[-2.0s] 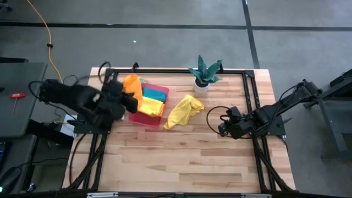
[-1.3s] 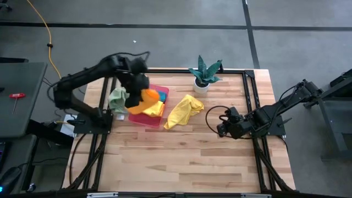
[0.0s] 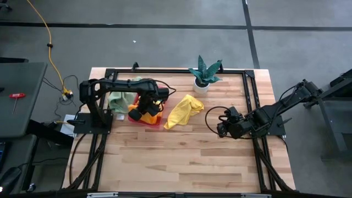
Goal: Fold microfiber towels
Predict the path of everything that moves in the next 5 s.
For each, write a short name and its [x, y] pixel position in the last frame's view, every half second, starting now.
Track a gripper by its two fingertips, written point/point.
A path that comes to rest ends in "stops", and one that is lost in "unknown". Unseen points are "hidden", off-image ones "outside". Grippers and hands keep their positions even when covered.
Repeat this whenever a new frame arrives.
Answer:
robot's left gripper: [142, 114]/[142, 114] [148, 118]/[148, 118] [150, 114]/[148, 117] [156, 103]/[152, 109] [156, 100]/[155, 102] [148, 115]/[148, 115] [150, 114]/[150, 114] [153, 113]/[153, 113] [154, 108]/[154, 108] [141, 113]/[141, 113] [142, 108]/[142, 108]

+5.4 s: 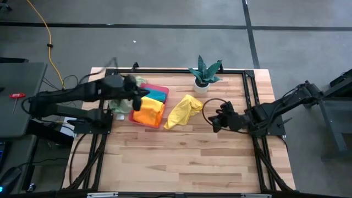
yellow towel: [184, 111] [184, 111] [184, 111] [184, 111] [187, 116] [191, 120] [195, 121] stops
robot's left gripper: [150, 92]/[150, 92] [146, 95]/[146, 95] [147, 96]/[147, 96] [147, 96]/[147, 96] [147, 96]/[147, 96] [163, 104]/[163, 104] [180, 132]/[181, 137] [189, 134]/[191, 140] [188, 127]/[191, 133] [188, 130]/[188, 130] [186, 122]/[186, 122]
robot's right gripper: [209, 119]/[209, 119] [204, 113]/[206, 108] [203, 112]/[203, 107] [202, 107]/[203, 104] [202, 106]/[202, 106] [203, 104]/[203, 104] [205, 110]/[205, 110] stops

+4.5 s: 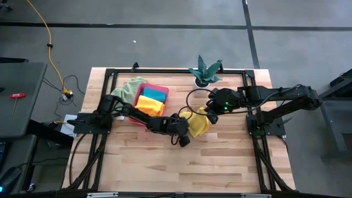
yellow towel: [195, 122] [195, 120] [193, 115] [195, 114] [201, 109] [207, 100] [199, 111] [198, 119] [197, 127] stops
robot's left gripper: [188, 130]/[188, 130] [186, 122]/[186, 122] [174, 103]/[174, 103] [167, 99]/[167, 99] [175, 100]/[175, 100] [177, 85]/[177, 85] [174, 112]/[174, 112] [168, 137]/[168, 137] [171, 137]/[171, 137] [172, 118]/[172, 118] [176, 116]/[176, 116]
robot's right gripper: [205, 111]/[205, 111] [207, 112]/[207, 112] [218, 113]/[218, 113] [225, 107]/[225, 107] [235, 103]/[235, 103] [239, 94]/[239, 94] [232, 111]/[232, 111] [223, 147]/[223, 147] [224, 146]/[224, 146] [224, 127]/[224, 127] [223, 126]/[223, 126]

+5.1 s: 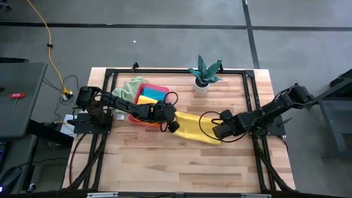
yellow towel: [196, 128] [197, 128] [197, 127] [197, 127] [197, 127] [197, 127] [197, 127] [207, 129] [214, 130] [212, 129] [206, 128]
robot's left gripper: [175, 116]/[175, 116] [175, 112]/[175, 113] [172, 109]/[174, 111] [172, 97]/[175, 101] [183, 110]/[184, 114] [182, 105]/[182, 109] [179, 100]/[179, 104] [179, 100]/[179, 105] [179, 99]/[179, 103] [180, 106]/[181, 110] [183, 127]/[184, 129]
robot's right gripper: [224, 125]/[224, 125] [224, 124]/[224, 124] [223, 124]/[226, 123] [224, 121]/[230, 118] [221, 132]/[227, 133] [218, 132]/[223, 133] [218, 131]/[222, 132] [224, 131]/[224, 131] [234, 130]/[234, 130] [227, 125]/[227, 125] [211, 125]/[211, 125]

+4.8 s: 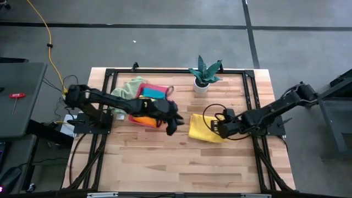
yellow towel: [208, 129] [203, 128] [202, 128] [201, 128] [201, 128] [201, 128] [201, 128] [203, 128] [214, 127] [225, 129] [219, 129]
robot's left gripper: [183, 119]/[184, 123] [183, 131]/[183, 132] [184, 132]/[184, 132] [184, 132]/[184, 132] [184, 132]/[184, 132] [184, 132]/[184, 132] [184, 132]/[184, 132] [184, 132]/[184, 132] [183, 133]/[183, 133] [184, 132]/[184, 132] [186, 132]/[186, 132]
robot's right gripper: [218, 126]/[218, 126] [205, 124]/[205, 124] [198, 123]/[198, 123] [198, 123]/[198, 123] [194, 121]/[198, 122] [211, 128]/[218, 129] [210, 131]/[216, 133] [210, 130]/[214, 132] [223, 130]/[223, 130] [232, 129]/[232, 129] [221, 130]/[221, 130]

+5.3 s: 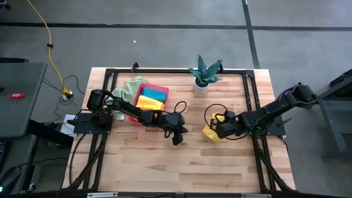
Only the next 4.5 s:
robot's left gripper: [187, 132]/[187, 132] [188, 133]/[188, 133] [187, 134]/[187, 134] [192, 127]/[192, 127] [202, 126]/[202, 126] [203, 128]/[203, 128] [195, 141]/[195, 141] [188, 141]/[188, 141] [196, 131]/[196, 131] [196, 133]/[196, 133]
robot's right gripper: [218, 129]/[218, 129] [209, 126]/[212, 128] [207, 116]/[211, 118] [224, 133]/[229, 133] [232, 138]/[237, 138] [232, 138]/[232, 138] [224, 133]/[224, 133] [228, 129]/[228, 129] [223, 132]/[225, 132] [218, 133]/[224, 134]

